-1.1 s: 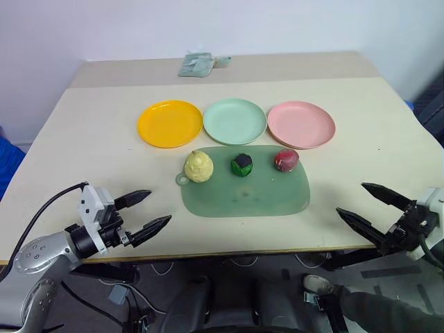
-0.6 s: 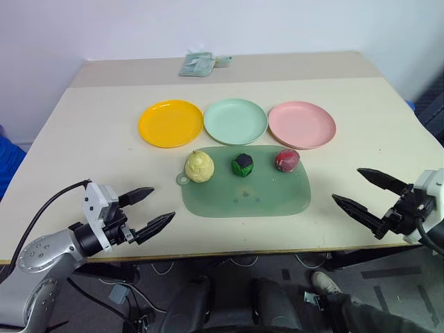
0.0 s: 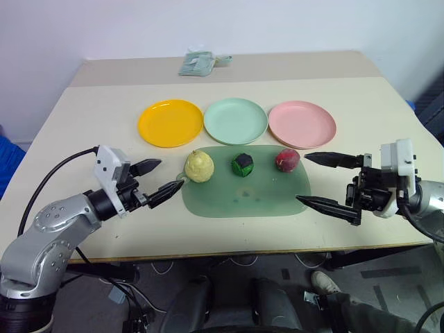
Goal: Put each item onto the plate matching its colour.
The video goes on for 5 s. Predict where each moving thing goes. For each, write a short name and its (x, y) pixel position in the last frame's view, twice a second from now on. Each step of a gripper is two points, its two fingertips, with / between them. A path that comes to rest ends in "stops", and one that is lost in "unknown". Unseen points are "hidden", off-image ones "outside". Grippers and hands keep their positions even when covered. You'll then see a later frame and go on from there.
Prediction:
pale yellow round fruit: (198, 166) (198, 166) (197, 162) (186, 138) (168, 115) (177, 125) (184, 124) (183, 124) (184, 123) (184, 123) (178, 125)
green and black ball: (241, 165) (241, 165) (241, 165) (241, 165) (241, 165) (241, 164) (246, 164) (239, 136) (233, 116) (240, 117) (239, 114)
left gripper: (162, 161)/(185, 180) (179, 150)/(203, 164) (185, 151)/(207, 163) (175, 131)/(195, 134) (158, 105)/(179, 104) (191, 115)/(215, 124) (236, 145)/(254, 161) (241, 128)/(258, 137) (229, 109)/(247, 113) (226, 111)/(249, 113) (191, 124)/(213, 139)
right gripper: (304, 156)/(295, 197) (291, 155)/(283, 195) (287, 148)/(274, 183) (286, 142)/(271, 175) (285, 123)/(265, 153) (297, 140)/(276, 169) (328, 163)/(303, 189) (336, 156)/(307, 182) (327, 139)/(295, 165) (317, 133)/(286, 158) (307, 133)/(281, 156)

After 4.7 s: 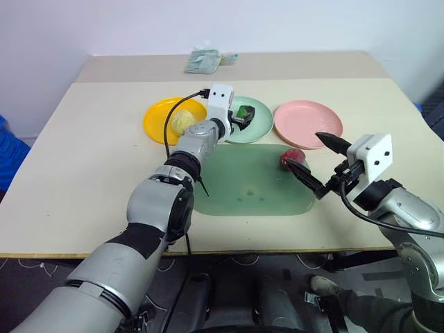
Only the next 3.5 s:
pale yellow round fruit: (184, 123) (173, 126) (176, 126) (177, 126) (176, 127) (173, 127) stops
green and black ball: (245, 115) (234, 113) (236, 114) (237, 114) (236, 114) (234, 114) stops
red round fruit: (292, 160) (282, 158) (284, 159) (283, 160) (283, 150) (289, 130) stops
left gripper: (225, 109)/(253, 111) (169, 135)/(187, 157) (159, 165)/(167, 203) (158, 177)/(162, 221) (165, 172)/(172, 217) (169, 162)/(184, 200) (169, 153)/(192, 182) (170, 144)/(200, 164)
right gripper: (315, 133)/(284, 158) (302, 133)/(278, 154) (294, 141)/(274, 160) (287, 146)/(269, 164) (288, 139)/(271, 154) (298, 115)/(279, 127) (303, 103)/(279, 116) (308, 91)/(280, 105)

